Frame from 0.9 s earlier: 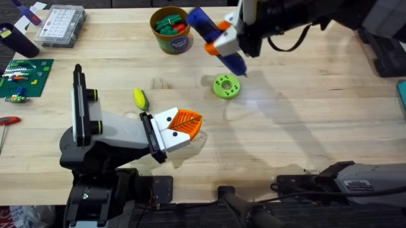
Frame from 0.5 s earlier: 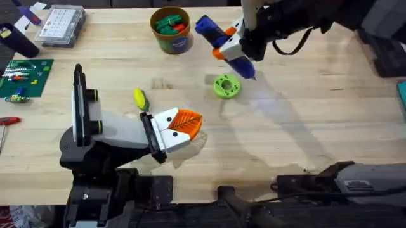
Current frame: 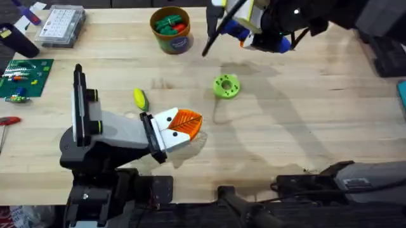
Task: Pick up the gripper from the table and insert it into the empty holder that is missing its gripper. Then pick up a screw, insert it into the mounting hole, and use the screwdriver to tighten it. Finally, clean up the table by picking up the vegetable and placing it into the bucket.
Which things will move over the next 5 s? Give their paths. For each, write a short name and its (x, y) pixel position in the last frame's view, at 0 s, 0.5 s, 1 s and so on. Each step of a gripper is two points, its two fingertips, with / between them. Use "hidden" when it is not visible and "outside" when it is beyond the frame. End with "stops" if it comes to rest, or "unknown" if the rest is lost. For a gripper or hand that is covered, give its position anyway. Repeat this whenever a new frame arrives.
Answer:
blue electric screwdriver: (257, 37) (264, 49) (265, 59) (265, 61) (265, 58) stops
yellow toy corn cob: (141, 99) (141, 99) (141, 99) (141, 99) (141, 99) (141, 99) (141, 99) (141, 99) (141, 99) (141, 99) (136, 89)
left gripper: (201, 115)/(202, 117) (201, 115)/(202, 117) (201, 115)/(202, 117) (201, 115)/(202, 117) (195, 104)/(209, 129) (179, 90)/(203, 113) (148, 82)/(184, 96) (134, 87)/(173, 94) (126, 95)/(163, 95) (118, 103)/(154, 96) (121, 91)/(147, 86)
right gripper: (241, 46)/(247, 31) (251, 55)/(255, 43) (255, 67)/(257, 55) (256, 70)/(257, 56) (262, 67)/(266, 42) (278, 51)/(301, 25) (303, 66)/(343, 27) (308, 78)/(351, 38) (308, 88)/(350, 51) (308, 98)/(350, 64) (307, 96)/(350, 61)

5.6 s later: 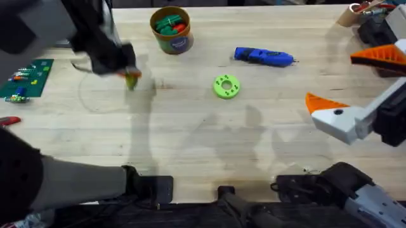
yellow toy corn cob: (131, 77) (149, 40) (164, 10) (168, 14) (172, 18) stops
left gripper: (124, 75)/(138, 75) (143, 38)/(155, 37) (153, 10)/(168, 9) (134, 17)/(164, 18) (114, 24)/(159, 27) (115, 57)/(159, 58) (115, 77)/(159, 77) (115, 77)/(159, 77) (115, 78)/(159, 78) (110, 73)/(152, 73) (110, 68)/(151, 70)
right gripper: (307, 93)/(350, 58) (308, 87)/(352, 51) (308, 83)/(353, 46) (308, 83)/(353, 46) (308, 83)/(353, 46) (308, 84)/(353, 47) (308, 84)/(353, 47) (308, 84)/(353, 47) (305, 83)/(350, 48) (301, 78)/(346, 53) (300, 75)/(342, 59)

